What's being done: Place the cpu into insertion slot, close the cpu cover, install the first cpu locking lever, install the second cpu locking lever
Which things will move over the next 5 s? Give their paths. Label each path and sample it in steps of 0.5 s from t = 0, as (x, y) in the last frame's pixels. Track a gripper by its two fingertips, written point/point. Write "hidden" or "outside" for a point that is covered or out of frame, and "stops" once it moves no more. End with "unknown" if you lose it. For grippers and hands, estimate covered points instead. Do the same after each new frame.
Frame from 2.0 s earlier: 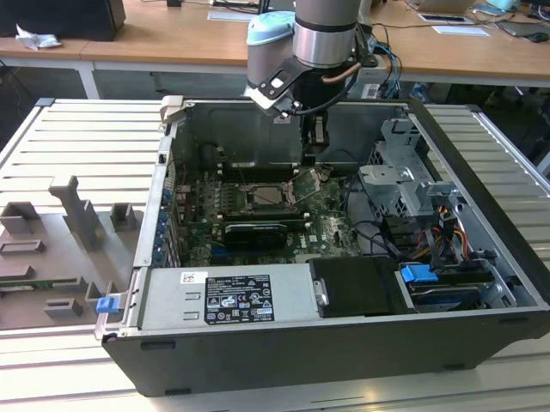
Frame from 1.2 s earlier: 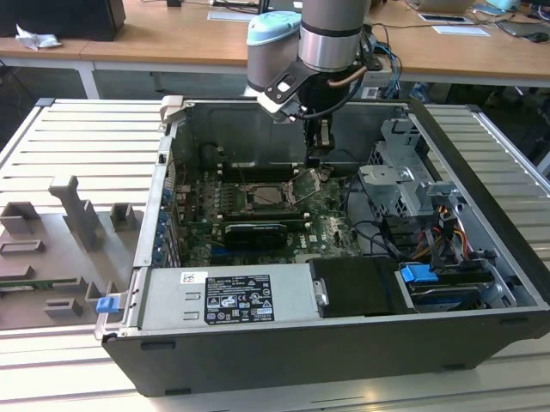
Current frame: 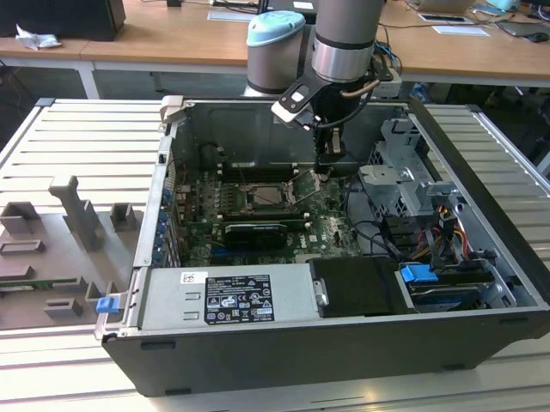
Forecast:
metal cpu cover: (302, 185) (302, 185) (302, 185) (302, 185) (302, 185) (302, 185) (301, 185) (299, 183) (295, 182) (286, 186) (278, 191)
metal cpu locking lever: (307, 196) (307, 196) (307, 196) (307, 196) (307, 196) (307, 196) (305, 195) (302, 194) (298, 194) (290, 197) (282, 201)
gripper: (321, 175)/(321, 174) (324, 176)/(324, 175) (325, 177)/(325, 177) (329, 178)/(329, 178) (330, 180)/(330, 180) (329, 182)/(329, 182) (326, 182)/(326, 182) (319, 182)/(319, 182) (313, 183)/(313, 182) (304, 183)/(304, 183) (298, 183)/(298, 183)

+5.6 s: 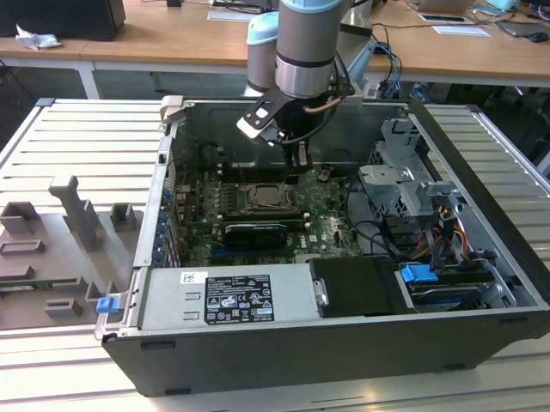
gripper: (292, 185)/(292, 185) (286, 187)/(286, 187) (280, 188)/(280, 187) (270, 188)/(270, 188) (269, 188)/(269, 188) (269, 187)/(269, 187) (269, 181)/(269, 181) (270, 171)/(270, 170) stops

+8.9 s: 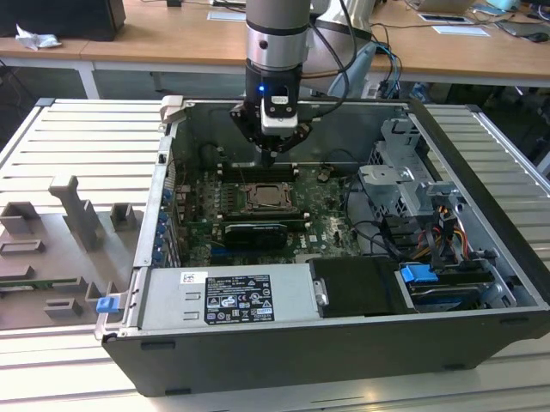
gripper: (268, 169)/(268, 168) (268, 169)/(267, 168) (268, 169)/(267, 169) (267, 169)/(267, 169) (267, 169)/(267, 169) (267, 169)/(266, 169) (262, 166)/(262, 166) (258, 168)/(257, 168) (252, 170)/(251, 170) (242, 171)/(242, 171) (233, 172)/(233, 172)

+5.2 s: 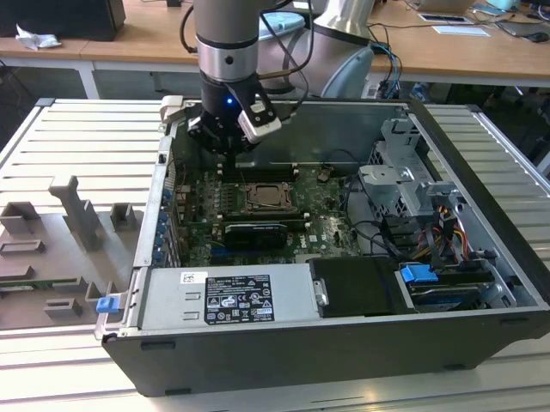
metal cpu locking lever: (242, 173) (242, 173) (242, 173) (242, 173) (244, 172) (253, 174) (263, 176) stops
gripper: (231, 172)/(231, 172) (230, 169)/(230, 169) (230, 167)/(229, 167) (231, 167)/(231, 167) (236, 168)/(236, 168) (246, 169)/(245, 169) (254, 170)/(254, 170) (256, 167)/(256, 167) (258, 169)/(258, 169) (264, 173)/(264, 173) (266, 173)/(266, 173)

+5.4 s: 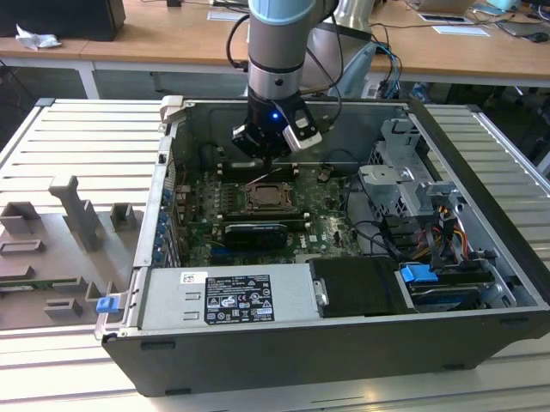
gripper: (267, 173)/(266, 173) (268, 175)/(267, 175) (270, 175)/(270, 175) (272, 175)/(272, 175) (273, 176)/(273, 176) (275, 177)/(274, 177) stops

